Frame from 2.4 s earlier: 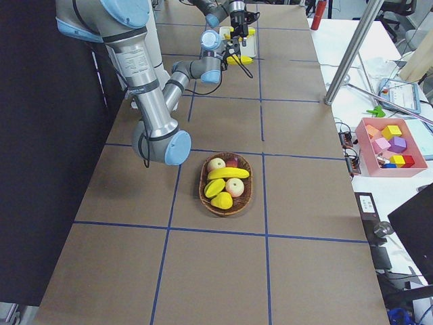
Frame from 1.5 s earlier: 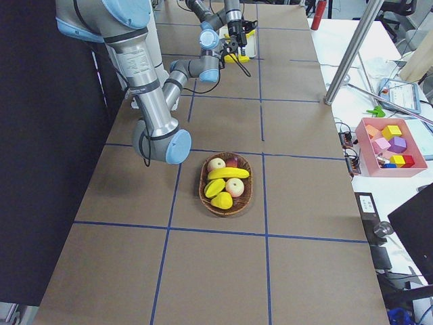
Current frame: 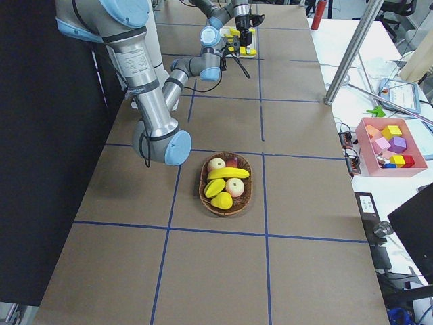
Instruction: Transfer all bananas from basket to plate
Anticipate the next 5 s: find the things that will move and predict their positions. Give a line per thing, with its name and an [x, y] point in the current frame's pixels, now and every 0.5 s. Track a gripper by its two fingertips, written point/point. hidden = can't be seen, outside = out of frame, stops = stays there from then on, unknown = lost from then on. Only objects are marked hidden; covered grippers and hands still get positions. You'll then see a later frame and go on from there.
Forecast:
yellow banana: [244, 51] [240, 45] [236, 40] stops
yellow banana: [229, 173] [229, 173] [229, 173] [229, 173] [229, 173] [229, 173] [229, 173] [229, 173] [236, 159] [243, 144] [250, 129]
robot's left gripper: [246, 55]/[249, 54] [251, 45]/[253, 45] [244, 38]/[245, 40] [242, 34]/[245, 39] [243, 35]/[246, 40] [245, 37]/[248, 42] [246, 38]/[249, 43] stops
robot's right gripper: [224, 49]/[225, 66] [234, 68]/[234, 84] [239, 97]/[241, 112] [243, 110]/[246, 125] [241, 133]/[246, 148] [233, 154]/[238, 170] [230, 160]/[234, 176] [224, 164]/[226, 179] [223, 169]/[224, 177] [230, 157]/[231, 164] [245, 127]/[247, 134]

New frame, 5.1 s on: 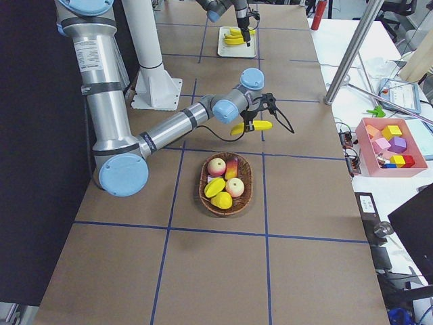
yellow banana: [251, 127] [252, 90] [245, 73] [241, 71] [238, 70] [237, 70] [237, 70] [242, 68] [242, 59] [240, 48] [239, 43]
robot's left gripper: [245, 42]/[249, 47] [247, 49]/[252, 50] [242, 56]/[248, 53] [241, 66]/[247, 63] [240, 70]/[246, 67] [239, 73]/[244, 71] [240, 74]/[242, 73] [245, 71]/[247, 71] [249, 59]/[251, 60] [244, 44]/[246, 46] [243, 38]/[246, 43]
robot's right gripper: [245, 123]/[247, 129] [244, 86]/[244, 93] [236, 72]/[237, 79] [231, 70]/[232, 77] [228, 69]/[229, 75] [228, 68]/[228, 75] [228, 66]/[229, 76] [228, 59]/[230, 76] [224, 57]/[225, 74] [240, 81]/[242, 97] [259, 119]/[264, 134]

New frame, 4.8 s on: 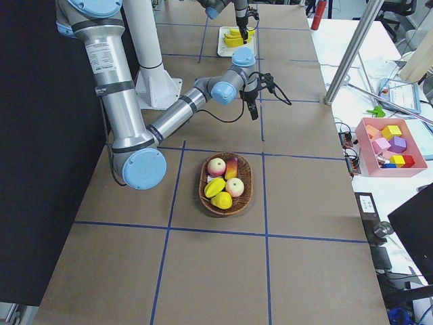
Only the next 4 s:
robot's left gripper: [244, 41]/[245, 44] [243, 35]/[247, 42] [248, 23]/[250, 30] [248, 1]/[248, 6] outside stops
robot's right gripper: [250, 104]/[255, 119] [269, 140]/[276, 157] [265, 177]/[272, 198] [262, 190]/[268, 211] [259, 192]/[265, 214] [253, 198]/[256, 221] [251, 201]/[251, 225] [240, 210]/[239, 235] [237, 211]/[235, 236]

